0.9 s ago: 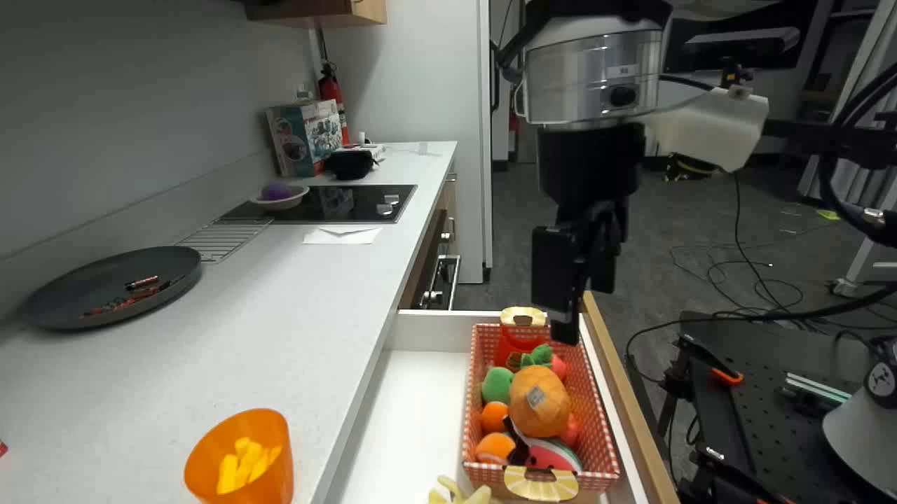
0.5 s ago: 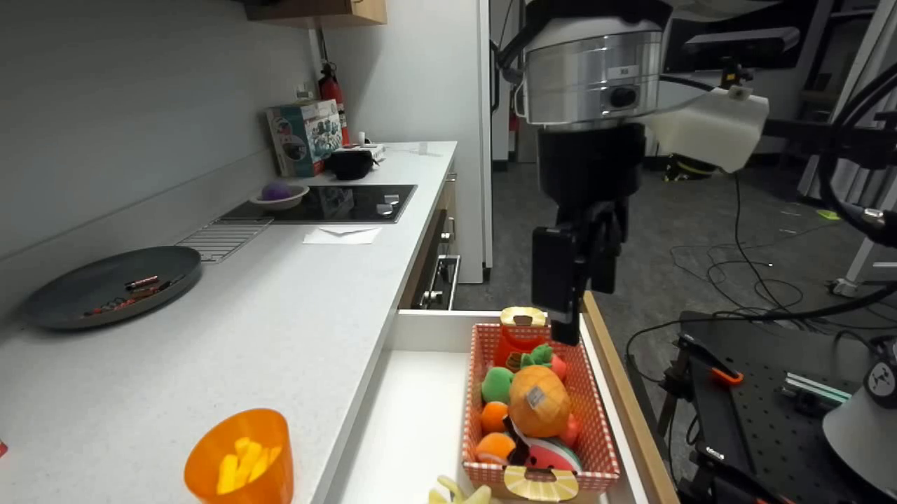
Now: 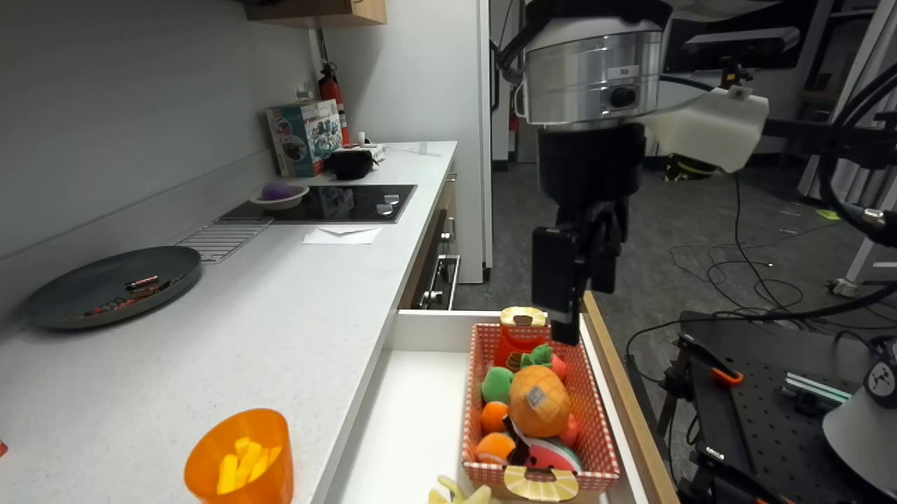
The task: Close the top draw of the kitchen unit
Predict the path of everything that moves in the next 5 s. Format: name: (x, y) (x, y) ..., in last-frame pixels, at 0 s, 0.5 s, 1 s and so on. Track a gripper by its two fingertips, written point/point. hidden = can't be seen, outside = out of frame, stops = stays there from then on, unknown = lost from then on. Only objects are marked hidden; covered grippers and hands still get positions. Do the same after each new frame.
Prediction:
white drawer with wooden front: (502, 409) (502, 409) (502, 409) (502, 409) (502, 409) (502, 409) (502, 409) (501, 409) (492, 409) (466, 409) (432, 409)
gripper: (599, 289)/(566, 336) (599, 289)/(566, 336) (599, 289)/(566, 336) (616, 278)/(596, 326) (638, 291)/(639, 336) (648, 308)/(655, 353) (657, 311)/(667, 357) (644, 337)/(652, 381) (622, 350)/(631, 395) (584, 349)/(589, 393) (535, 353)/(533, 397)

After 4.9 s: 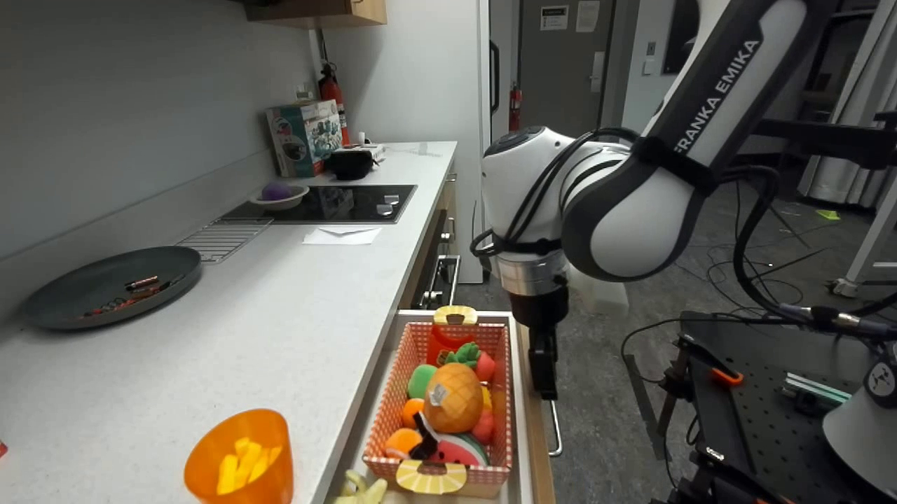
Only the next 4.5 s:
white drawer with wooden front: (440, 409) (411, 410) (388, 413) (375, 417) stops
gripper: (548, 350)/(548, 395) (493, 354)/(486, 398) (447, 354)/(434, 395) (410, 347)/(395, 393) (398, 340)/(379, 386) (451, 327)/(436, 375) (525, 332)/(519, 390) stops

